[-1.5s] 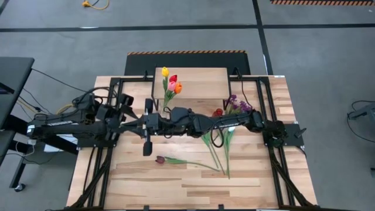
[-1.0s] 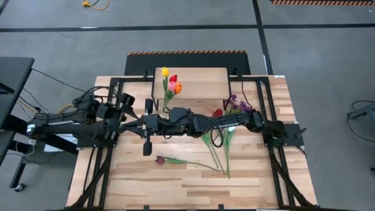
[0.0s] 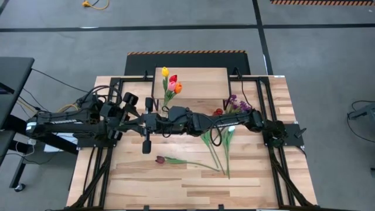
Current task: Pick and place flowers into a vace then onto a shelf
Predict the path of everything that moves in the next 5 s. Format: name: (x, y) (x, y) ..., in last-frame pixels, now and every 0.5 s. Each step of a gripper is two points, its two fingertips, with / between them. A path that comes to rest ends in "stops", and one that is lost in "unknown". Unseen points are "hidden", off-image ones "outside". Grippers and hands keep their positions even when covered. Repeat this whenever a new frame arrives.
black tulip: hidden hidden (128, 124) (128, 123) (137, 116) (138, 100) (150, 89) (156, 88) (161, 98) (163, 96) (163, 96)
robot's left gripper: (141, 118)/(138, 127) (139, 124)/(139, 124) (139, 124)/(139, 124) (138, 123)/(138, 123) (143, 115)/(143, 115) (146, 98)/(146, 98) (153, 87)/(153, 87) (156, 88)/(156, 88) (156, 89)/(156, 94) (150, 91)/(151, 97) (130, 95)/(129, 104)
robot's right gripper: (122, 125)/(122, 125) (122, 126)/(122, 125) (122, 132)/(123, 123) (128, 142)/(131, 121) (158, 138)/(163, 118) (170, 140)/(175, 122) (172, 148)/(177, 129) (173, 150)/(178, 131) (172, 150)/(178, 131) (172, 151)/(177, 132) (170, 172)/(172, 152)

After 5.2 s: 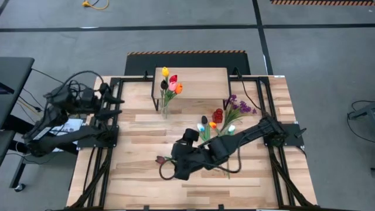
maroon tulip: (183, 162) (183, 162) (183, 162) (183, 162) (183, 161) (180, 158) (181, 153) (185, 146) (171, 160) (170, 135) (170, 129)
robot's left gripper: (125, 102)/(123, 111) (129, 111)/(125, 119) (131, 112)/(127, 120) (131, 112)/(128, 120) (131, 113)/(128, 121) (131, 112)/(128, 120) (131, 113)/(128, 121) (131, 114)/(127, 122) (132, 116)/(128, 124) (134, 116)/(131, 123) (146, 121)/(142, 129)
robot's right gripper: (172, 161)/(177, 143) (175, 159)/(178, 145) (175, 168)/(177, 154) (175, 166)/(177, 153) (177, 165)/(179, 157) (175, 158)/(175, 158) (163, 148)/(163, 148) (176, 143)/(177, 143) (160, 158)/(160, 158) (167, 136)/(167, 136) (164, 129)/(164, 129)

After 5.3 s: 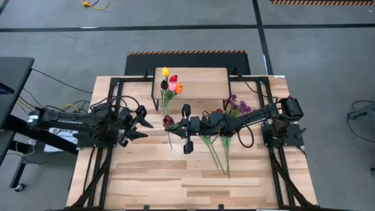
maroon tulip: (169, 128) (170, 105) (166, 93) (164, 92) (163, 91) (162, 91) (161, 94) (161, 99) (163, 103) (163, 106) (162, 108)
robot's left gripper: (153, 127)/(148, 135) (145, 109)/(144, 117) (142, 109)/(142, 117) (143, 111)/(142, 119) stops
robot's right gripper: (165, 128)/(165, 128) (165, 103)/(165, 103) (161, 89)/(161, 89) (157, 89)/(158, 89) (158, 86)/(158, 86) (158, 86)/(158, 85) (157, 89)/(159, 85) (155, 95)/(159, 86) (155, 99)/(159, 89) (156, 103)/(160, 93) (155, 106)/(159, 96)

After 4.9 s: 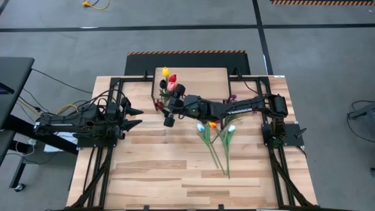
maroon tulip: (162, 108) (161, 109) (159, 109) (155, 108) stops
robot's left gripper: (143, 113)/(142, 120) (144, 113)/(143, 120) (144, 112)/(143, 120) (143, 108)/(143, 115) (133, 117)/(131, 127) (139, 132)/(136, 141) (139, 138)/(135, 147) (141, 141)/(138, 150) (144, 144)/(141, 153) (144, 144)/(141, 153) (149, 150)/(146, 159)
robot's right gripper: (156, 106)/(159, 95) (159, 109)/(161, 99) (162, 111)/(164, 100) (166, 113)/(168, 103) (174, 109)/(179, 101) (175, 132)/(175, 131) (207, 145)/(207, 145) (200, 155)/(200, 155) (210, 146)/(210, 145) (206, 152)/(206, 151) (205, 146)/(207, 143)

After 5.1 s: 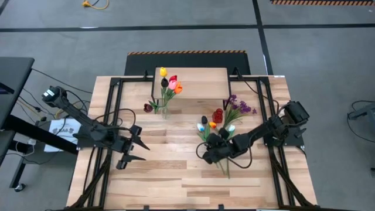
white and blue tulip: (208, 144) (208, 144) (206, 146) (202, 143) (203, 136) (210, 122) (217, 108) (211, 115) (193, 130) (181, 142) (175, 146)
robot's left gripper: (150, 151)/(146, 160) (149, 150)/(146, 159) (149, 149)/(146, 159) (149, 149)/(146, 159) (149, 149)/(146, 159) (149, 149)/(145, 158) (149, 149)/(145, 158) (149, 149)/(146, 159) (170, 158)/(167, 168) (180, 148)/(178, 158) (182, 144)/(180, 153)
robot's right gripper: (205, 144)/(207, 141) (205, 144)/(207, 141) (205, 145)/(205, 145) (198, 146)/(198, 146) (206, 136)/(206, 136) (222, 109)/(222, 109) (219, 99)/(219, 99) (213, 116)/(213, 116) (193, 134)/(193, 134) (187, 151)/(187, 151) (180, 150)/(180, 150)

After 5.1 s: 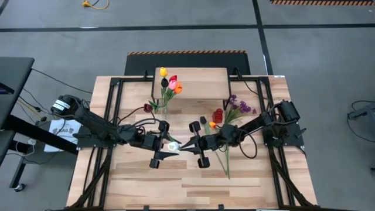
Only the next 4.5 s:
white and blue tulip: (174, 145) (172, 146) (172, 146) (175, 143) (184, 138) (184, 137) (185, 136) (190, 131) (223, 119) (227, 109)
robot's left gripper: (182, 144)/(179, 154) (181, 147)/(180, 151) (180, 150)/(180, 150) (184, 144)/(184, 144) (189, 137)/(189, 137) (188, 137)/(188, 137) (189, 137)/(188, 138) (178, 140)/(177, 147) (175, 145)/(174, 153) (174, 147)/(173, 154)
robot's right gripper: (179, 149)/(179, 149) (179, 150)/(179, 150) (178, 151)/(178, 150) (176, 146)/(176, 141) (183, 147)/(183, 141) (184, 144)/(184, 138) (183, 139)/(183, 138) (188, 136)/(188, 135) (222, 121)/(222, 121) (220, 109)/(220, 109)

